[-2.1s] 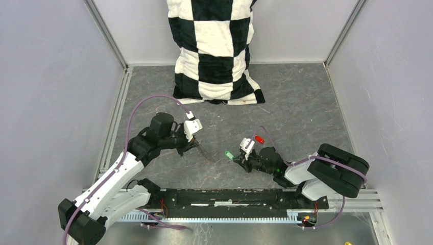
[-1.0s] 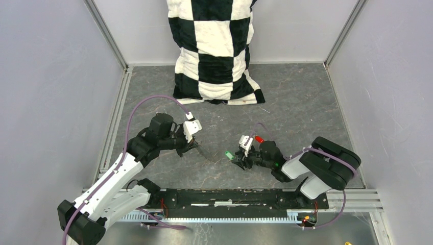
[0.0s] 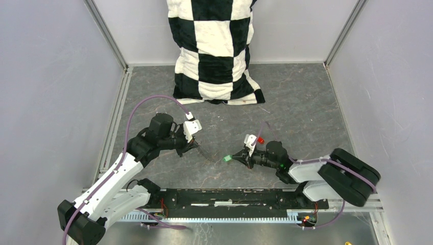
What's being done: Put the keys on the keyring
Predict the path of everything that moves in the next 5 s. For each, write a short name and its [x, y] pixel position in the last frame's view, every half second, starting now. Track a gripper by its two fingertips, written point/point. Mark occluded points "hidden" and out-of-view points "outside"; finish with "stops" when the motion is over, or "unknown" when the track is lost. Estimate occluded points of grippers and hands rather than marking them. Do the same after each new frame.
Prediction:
key with green tag: [229, 158] [217, 155] [208, 154] [205, 153] [204, 150] [204, 151] [203, 148] stops
robot's right gripper: [232, 157]/[232, 157] [220, 153]/[220, 153] [210, 151]/[210, 151] [206, 150]/[206, 150] [202, 147]/[202, 147] [201, 145]/[201, 145] [203, 141]/[203, 141] stops

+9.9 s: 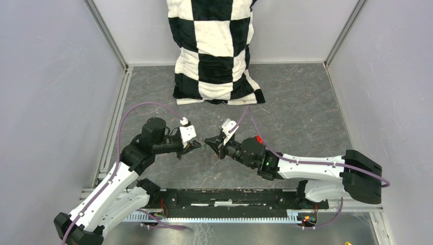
key with green tag: [205, 146] [204, 145] [204, 145] [206, 149] [209, 153] [210, 155] [210, 156] [210, 156] [210, 155] [212, 153] [211, 151]
robot's right gripper: [206, 138]/[206, 138] [205, 138]/[205, 138] [205, 139]/[205, 139] [206, 142]/[207, 141] [210, 150]/[213, 141] [208, 151]/[209, 141] [206, 152]/[207, 145] [206, 150]/[206, 146] [206, 148]/[206, 148] [206, 146]/[206, 146] [203, 148]/[204, 144]

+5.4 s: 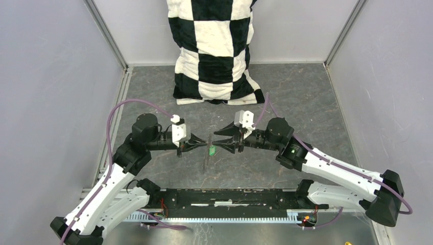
key with green tag: [212, 149] [213, 148] [214, 147] [215, 147] [216, 148] [216, 146] [216, 145] [215, 148] [215, 147] [216, 138] [217, 134]
large metal keyring: [208, 156] [209, 156] [211, 156] [212, 156] [212, 157] [213, 157] [213, 157] [209, 162] [210, 159] [215, 148] [216, 145]
robot's left gripper: [207, 143]/[207, 143] [212, 138]/[212, 138] [212, 141]/[212, 141] [212, 143]/[212, 143] [211, 144]/[211, 144] [211, 144]/[211, 144] [209, 145]/[209, 152] [209, 143]/[209, 149] [209, 146]/[209, 146] [212, 138]/[212, 138] [214, 132]/[214, 132]
robot's right gripper: [212, 142]/[214, 134] [214, 144]/[215, 135] [214, 141]/[214, 132] [213, 143]/[212, 137] [211, 142]/[211, 138] [211, 139]/[211, 139] [211, 140]/[211, 140] [208, 144]/[208, 144] [207, 144]/[207, 143] [216, 137]/[219, 126] [216, 132]/[219, 123]

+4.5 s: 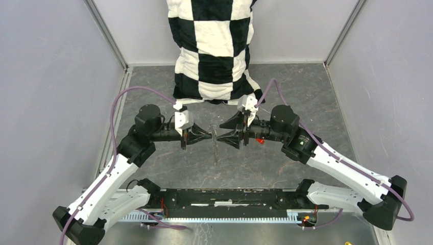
key with green tag: [216, 137] [217, 134] [217, 131] [219, 129] [222, 132] [220, 133] [219, 138] [218, 142] stops
robot's right gripper: [217, 137]/[219, 126] [217, 131]/[219, 123] [217, 129]/[220, 123] [218, 123]/[218, 123] [222, 126]/[222, 126] [220, 135]/[220, 133] [222, 133]/[224, 121] [215, 137]/[216, 126] [214, 138]/[213, 133] [214, 138]/[214, 138] [215, 137]/[215, 137]

